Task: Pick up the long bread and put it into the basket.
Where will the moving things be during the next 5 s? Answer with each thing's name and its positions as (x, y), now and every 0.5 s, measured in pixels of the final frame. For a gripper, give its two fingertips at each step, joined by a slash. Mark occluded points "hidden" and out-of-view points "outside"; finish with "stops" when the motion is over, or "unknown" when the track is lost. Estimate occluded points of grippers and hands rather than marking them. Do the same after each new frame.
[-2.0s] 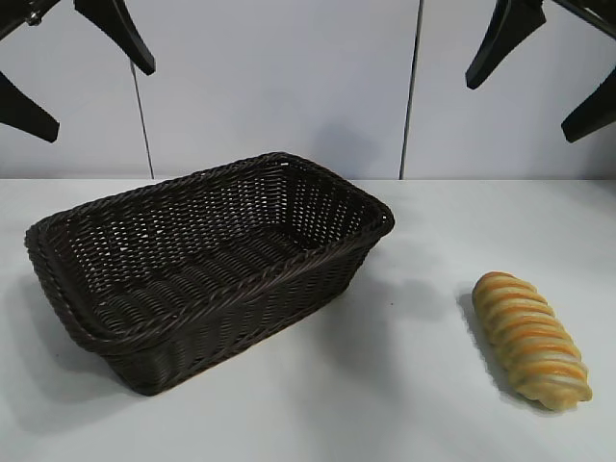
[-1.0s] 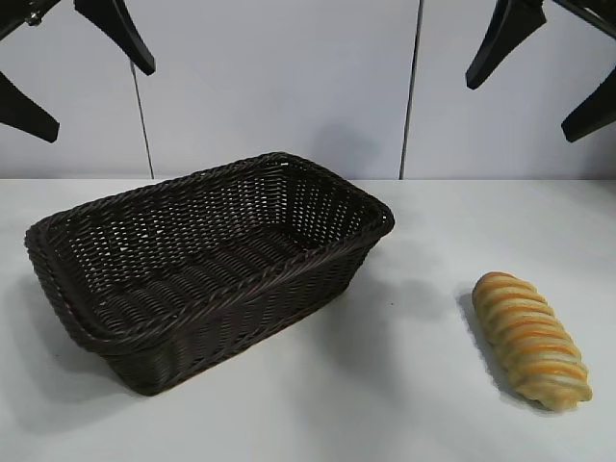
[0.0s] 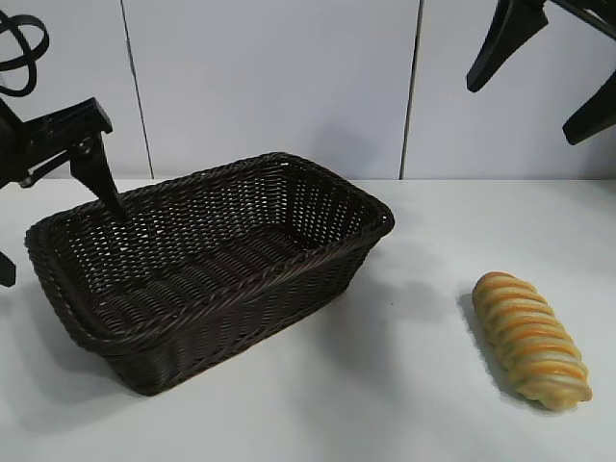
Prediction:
dark wicker basket: (210, 269) (210, 269) (211, 271) (232, 259) (266, 201) (278, 243) (279, 246) (279, 260) stops
left gripper: (11, 283)/(124, 220) (14, 330)/(123, 273) (59, 330)/(102, 309) (85, 289)/(105, 280) (117, 214)/(137, 206) (142, 245)/(163, 238) (145, 247)/(166, 241) (117, 243)/(203, 225) (60, 169)/(140, 150) (0, 130)/(61, 115) outside

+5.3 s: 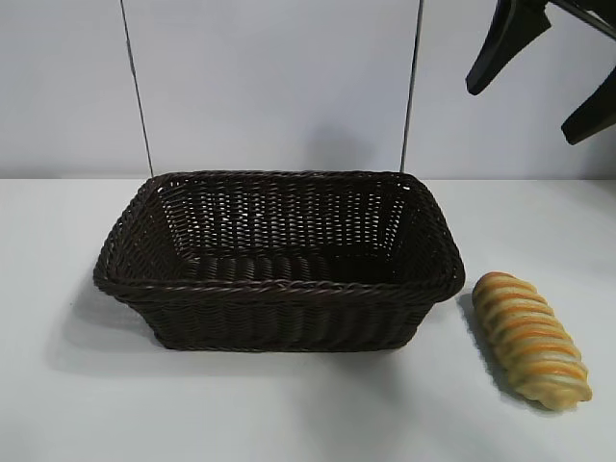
long striped bread: (530, 341) (530, 341) (530, 341) (530, 341) (530, 341) (530, 341) (530, 341) (530, 341) (530, 341) (520, 339) (512, 338)
right gripper: (472, 92)/(568, 142) (497, 109)/(592, 148) (522, 126)/(614, 154) (557, 211)/(614, 239) (573, 271)/(614, 298) (546, 284)/(614, 309) (527, 309)/(612, 333) (531, 321)/(597, 344) (525, 317)/(593, 344) (506, 317)/(574, 344) (496, 322)/(554, 345)

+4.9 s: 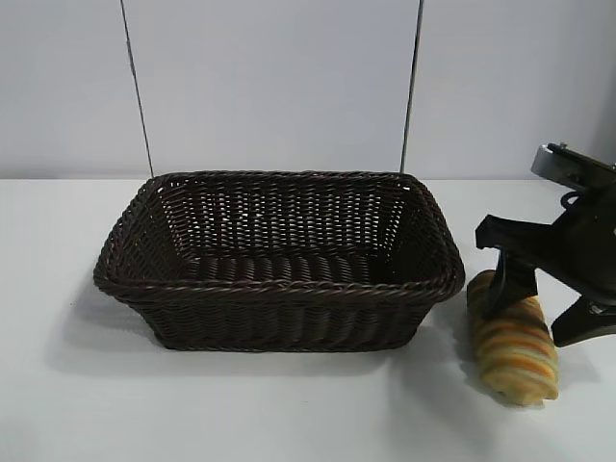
long striped bread: (511, 338) (515, 339) (528, 271) (538, 173) (463, 143) (343, 148) (292, 202) (293, 241) (298, 244) stops
right gripper: (489, 317)/(557, 345) (516, 337)/(546, 347) (526, 265)/(555, 272) (536, 164)/(565, 170) (467, 138)/(494, 141) (357, 150)/(380, 149) (307, 207)/(329, 209) (293, 253)/(328, 242) (272, 186)/(338, 169) (323, 68)/(415, 66) (504, 24)/(557, 32)

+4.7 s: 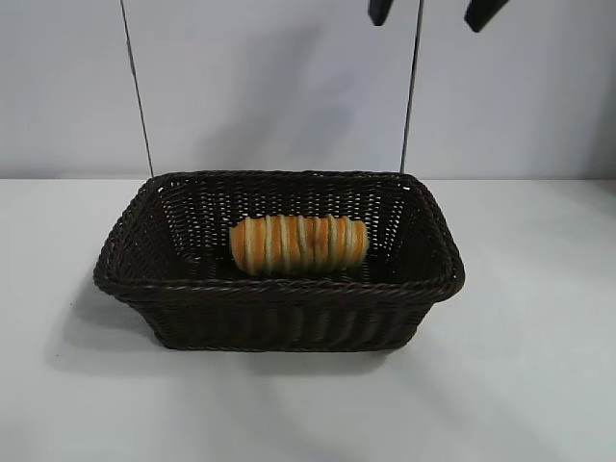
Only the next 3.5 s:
right gripper: (377, 25)/(475, 30) (594, 23)/(614, 34) outside outside outside outside outside outside

